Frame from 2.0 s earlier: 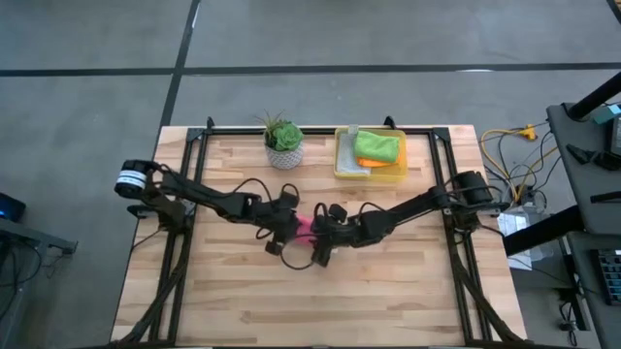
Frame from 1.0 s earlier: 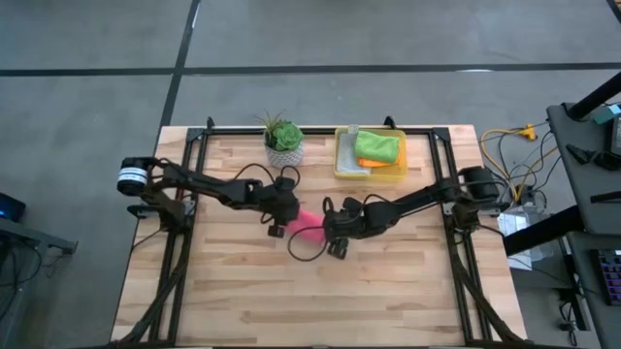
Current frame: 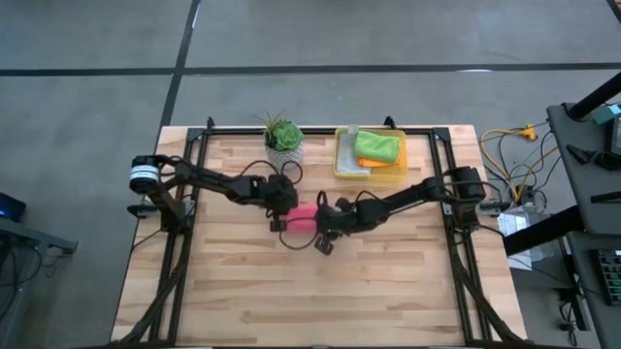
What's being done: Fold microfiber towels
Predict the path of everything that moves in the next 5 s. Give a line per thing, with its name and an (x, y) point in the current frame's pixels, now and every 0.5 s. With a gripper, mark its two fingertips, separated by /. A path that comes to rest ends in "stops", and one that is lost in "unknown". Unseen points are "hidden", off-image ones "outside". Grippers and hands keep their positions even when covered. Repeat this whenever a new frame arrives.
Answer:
pink microfiber towel: (305, 219) (308, 220) (308, 220) (308, 220) (308, 220) (308, 219) (307, 219) (308, 217) (319, 210) (349, 164) (383, 147)
robot's left gripper: (291, 210)/(291, 210) (283, 232)/(283, 232) (294, 224)/(294, 224) (291, 228)/(291, 228) (292, 227)/(292, 227) (298, 228)/(298, 228) (298, 231)/(298, 231) (303, 222)/(303, 222) (283, 197)/(283, 197) (279, 207)/(279, 207) (285, 217)/(285, 217)
robot's right gripper: (321, 231)/(321, 231) (325, 217)/(325, 217) (314, 245)/(315, 242) (315, 243)/(312, 229) (320, 233)/(316, 222) (315, 229)/(311, 218) (313, 235)/(309, 228) (309, 228)/(309, 228) (317, 210)/(317, 209) (349, 159)/(349, 159) (389, 142)/(389, 142)

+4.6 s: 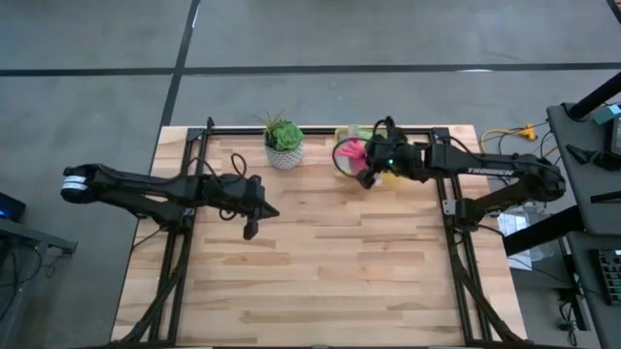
pink microfiber towel: (355, 154) (390, 145) (367, 165) stops
robot's left gripper: (279, 211)/(279, 211) (290, 216)/(290, 216) (300, 217)/(300, 217) (300, 217)/(300, 217) (300, 217)/(300, 217) (300, 217)/(300, 217) (300, 218)/(300, 218) (300, 207)/(300, 207) (299, 200)/(299, 200) (300, 202)/(300, 202) (280, 156)/(280, 156)
robot's right gripper: (358, 155)/(358, 155) (387, 142)/(387, 142) (364, 170)/(364, 170) (355, 173)/(357, 169) (352, 167)/(355, 160) (352, 172)/(352, 172) (375, 165)/(375, 165) (380, 159)/(380, 159) (390, 188)/(390, 188) (375, 183)/(375, 183) (381, 145)/(381, 145)

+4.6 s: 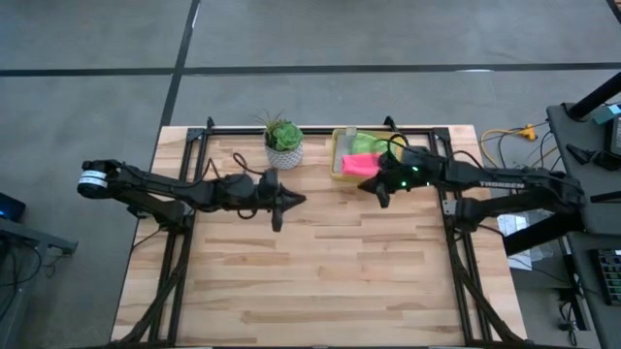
robot's left gripper: (304, 200)/(304, 200) (255, 143)/(255, 143) (181, 127)/(181, 127) (201, 145)/(201, 145) (224, 169)/(224, 169) (232, 175)/(232, 175) (243, 192)/(243, 192) (248, 195)/(248, 195) stops
robot's right gripper: (362, 187)/(362, 187) (409, 136)/(408, 134) (518, 106)/(516, 102) (487, 133)/(485, 129) (456, 153)/(453, 150) (432, 174)/(429, 172) (417, 207)/(414, 205) (397, 220)/(395, 219) stops

